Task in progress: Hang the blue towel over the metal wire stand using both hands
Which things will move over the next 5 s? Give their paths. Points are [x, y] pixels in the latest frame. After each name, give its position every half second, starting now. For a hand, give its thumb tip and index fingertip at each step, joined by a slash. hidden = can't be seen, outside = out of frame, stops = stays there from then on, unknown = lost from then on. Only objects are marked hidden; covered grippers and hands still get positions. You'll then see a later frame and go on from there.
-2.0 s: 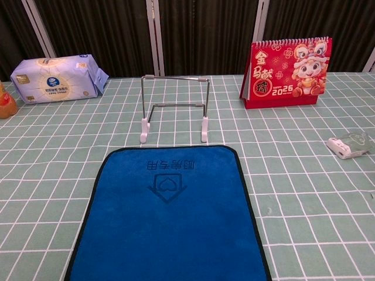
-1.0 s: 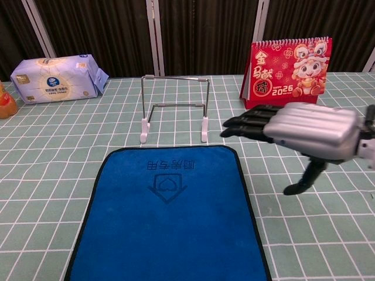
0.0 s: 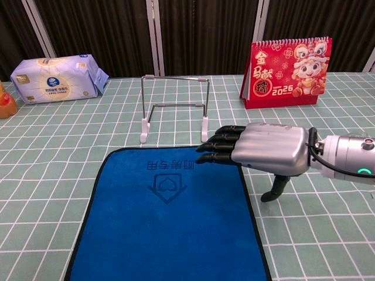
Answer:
left robot hand: outside outside outside outside outside outside outside [4, 167]/[28, 140] [64, 190]/[87, 169] [81, 203]/[104, 183] [95, 205]/[115, 191]
right robot hand: [262, 199]/[196, 162] [262, 205]/[194, 169] [248, 203]/[180, 166] [241, 199]/[174, 161] [230, 195]/[170, 161] [216, 187]/[211, 185] [217, 185]/[213, 182] [221, 179]/[216, 176] [221, 174]/[217, 172] [223, 173]/[219, 170] [225, 173]/[221, 170]

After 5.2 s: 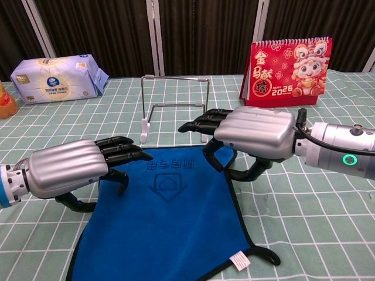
blue towel with black trim: [165, 213] [165, 209] [162, 169] [155, 105] [151, 51] [159, 61] [166, 82] [162, 93] [161, 102] [161, 108] [162, 108]
left robot hand: [101, 206]/[120, 194] [103, 195]/[115, 189] [91, 144]/[101, 138] outside outside [95, 28]/[103, 15] [103, 60]/[114, 46] [100, 73]/[109, 61] [100, 87]/[116, 55] [86, 91]/[108, 31] [50, 79]/[64, 14]
right robot hand: [226, 173]/[221, 170] [229, 169]/[224, 166] [234, 124]/[228, 120] [231, 59]/[224, 54] [225, 12]/[219, 4] [230, 35]/[226, 26] [231, 55]/[226, 47] [225, 66]/[221, 57] [225, 78]/[214, 50] [237, 85]/[214, 31] [258, 78]/[233, 19]

